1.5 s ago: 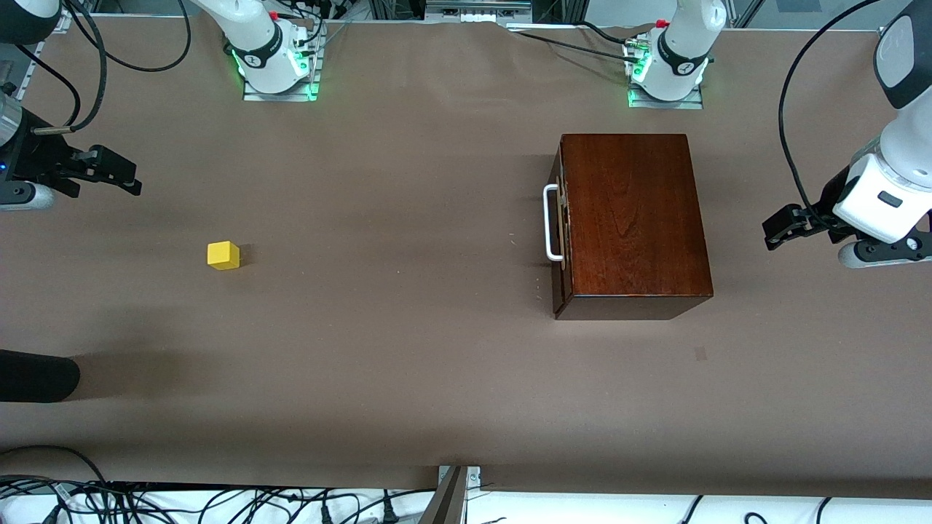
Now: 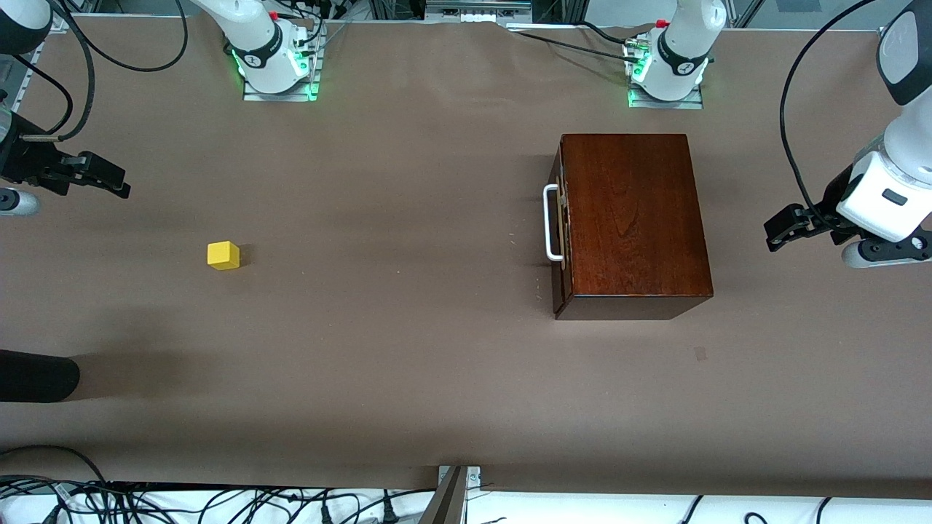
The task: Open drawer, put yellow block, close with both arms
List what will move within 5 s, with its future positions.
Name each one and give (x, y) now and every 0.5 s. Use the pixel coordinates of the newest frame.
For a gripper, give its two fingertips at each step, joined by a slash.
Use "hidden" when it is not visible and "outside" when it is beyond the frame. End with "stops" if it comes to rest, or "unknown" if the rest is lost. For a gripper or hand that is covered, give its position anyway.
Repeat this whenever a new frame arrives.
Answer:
robot's left gripper: (772, 245)/(832, 238) (759, 248)/(818, 243) (738, 239)/(795, 237) (656, 214)/(714, 218) (536, 188)/(586, 190) (501, 183)/(544, 182) (510, 207)/(551, 204) (510, 219)/(550, 217) (509, 224)/(549, 221) (511, 229)/(550, 226) (505, 231)/(544, 225)
robot's right gripper: (69, 190)/(125, 193) (76, 189)/(131, 194) (77, 189)/(132, 194) (79, 189)/(134, 194) (81, 189)/(136, 194) (82, 190)/(137, 194) (83, 190)/(138, 194) (84, 190)/(138, 194) (89, 192)/(143, 196) (96, 198)/(149, 203) (101, 201)/(153, 204)

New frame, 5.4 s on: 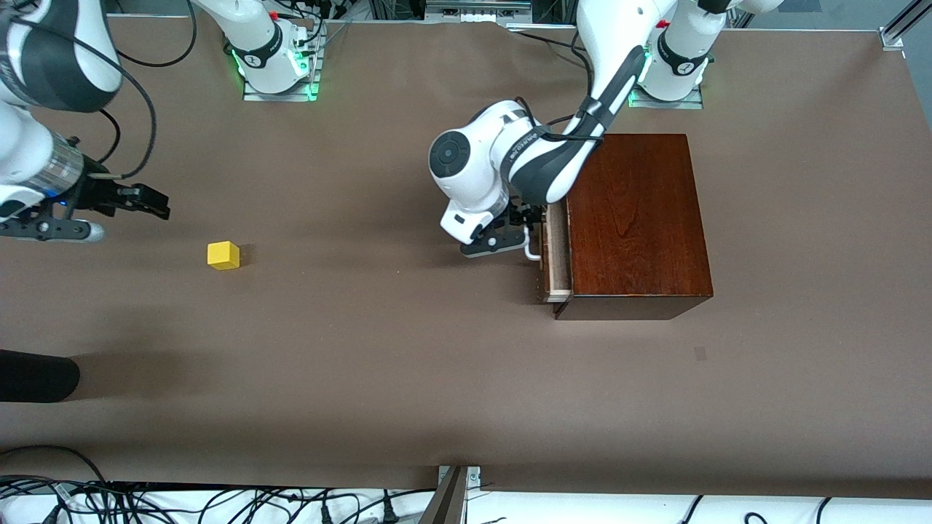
yellow block: (223, 256) (223, 256) (223, 256) (223, 256) (223, 256) (223, 256) (223, 256) (223, 256) (221, 259) (207, 270) (207, 274)
wooden drawer with white handle: (606, 224) (590, 224) (572, 224) (553, 224) stops
robot's left gripper: (490, 234)/(529, 226) (472, 234)/(510, 226) (460, 235)/(498, 226) (436, 230)/(475, 222) (428, 224)/(468, 218) (439, 190)/(483, 182) (533, 204)/(586, 198) (666, 186)/(723, 184) (712, 180)/(767, 177) (720, 191)/(775, 187) (724, 203)/(779, 199)
robot's right gripper: (114, 211)/(164, 214) (148, 229)/(194, 225) (154, 234)/(197, 224) (169, 244)/(210, 232) (181, 255)/(220, 244) (187, 262)/(225, 252) (200, 266)/(237, 256) (204, 266)/(239, 258) (216, 266)/(237, 261) (205, 278)/(227, 271) (187, 289)/(211, 279)

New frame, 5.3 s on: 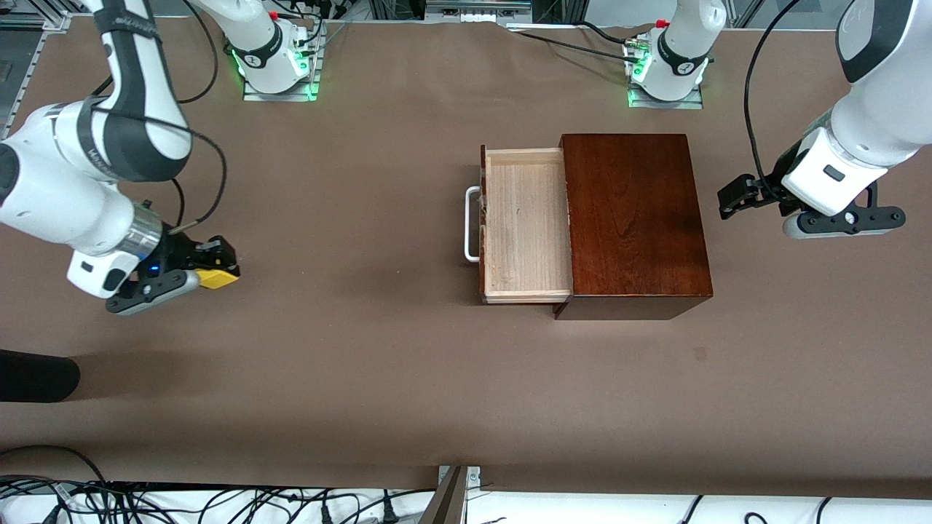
yellow block: (216, 274) (293, 249) hidden hidden hidden (507, 181) (510, 195) (515, 205) stops
robot's right gripper: (209, 283)/(235, 273) (289, 257)/(316, 247) (368, 228)/(395, 218) (430, 211)/(455, 196) (485, 196)/(503, 176) (504, 193)/(515, 171) (514, 208)/(520, 185) (519, 216)/(522, 195) (524, 224)/(525, 203) (523, 225)/(523, 204) (520, 228)/(521, 193)

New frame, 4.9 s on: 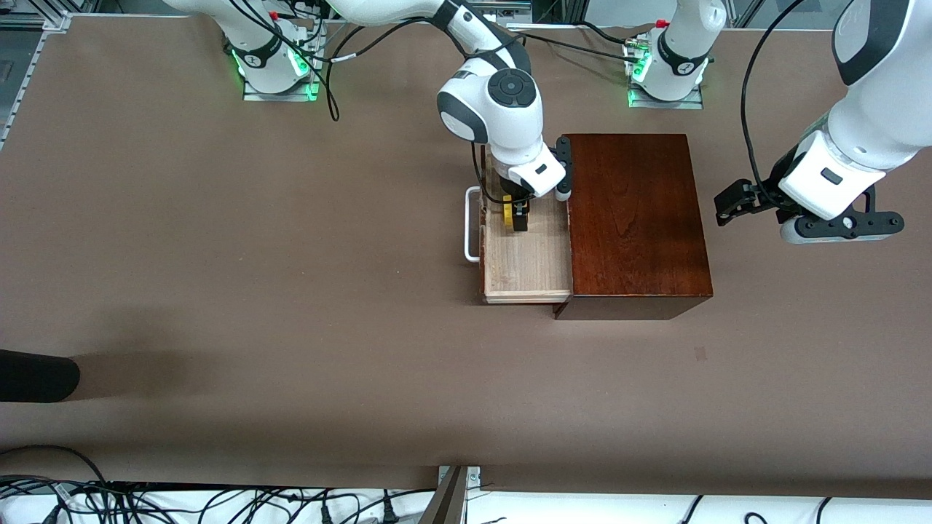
robot's left gripper: (720, 219)/(776, 217) (720, 219)/(776, 217) (719, 219)/(774, 217) (706, 217)/(761, 216) (659, 215)/(715, 221) (638, 227)/(693, 235) (593, 214)/(646, 220) (502, 197)/(550, 190) (443, 192)/(486, 177) (419, 189)/(458, 171) (403, 199)/(438, 177)
robot's right gripper: (522, 229)/(523, 197) (520, 212)/(521, 174) (491, 226)/(497, 186) (398, 253)/(422, 211) (292, 267)/(337, 233) (177, 254)/(232, 232) (104, 224)/(160, 219) (82, 215)/(140, 214) (73, 215)/(130, 216) stops

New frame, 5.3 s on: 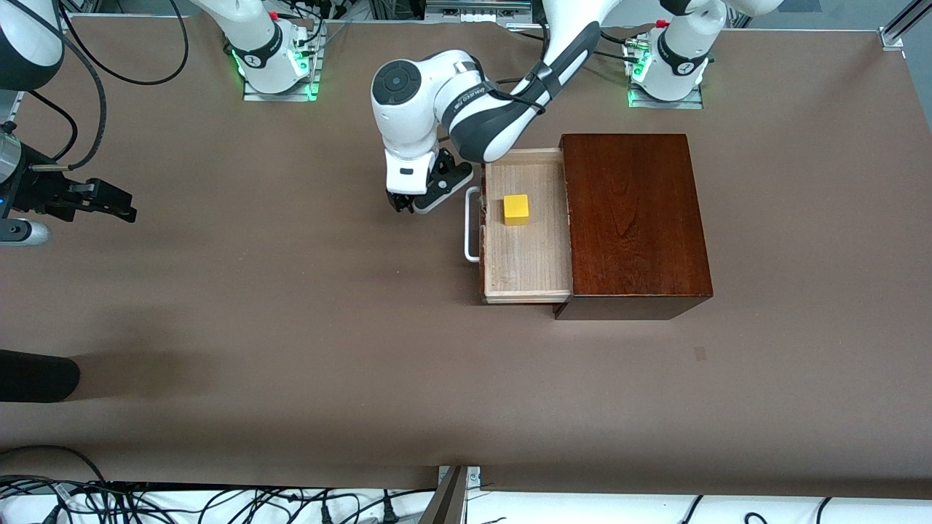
wooden drawer with white handle: (546, 224) (546, 224) (546, 224) (546, 224) (554, 225) (561, 227) (563, 227) (564, 227) (571, 227) (587, 226) (603, 226)
robot's left gripper: (408, 208)/(439, 185) (428, 208)/(433, 204) (453, 225)/(454, 225) (458, 227)/(459, 227) (465, 231)/(465, 231) (471, 230)/(471, 230) (473, 230)/(474, 230) (474, 230)/(474, 230) (476, 229)/(476, 229) (503, 231)/(503, 230) (513, 235)/(514, 235)

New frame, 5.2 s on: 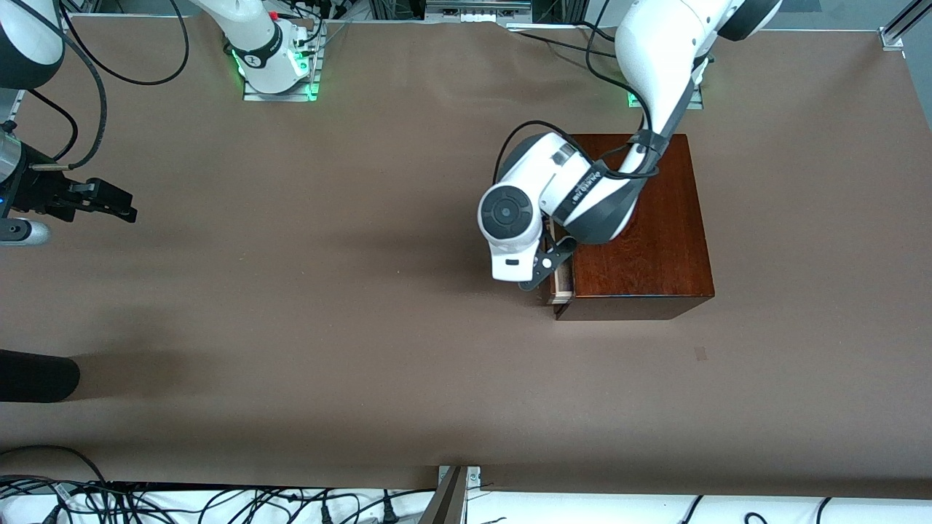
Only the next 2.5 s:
robot's left gripper: (520, 239)/(520, 239) (538, 252)/(538, 252) (521, 252)/(532, 244) (553, 250)/(599, 229) (642, 223)/(696, 210) (718, 204)/(776, 199)

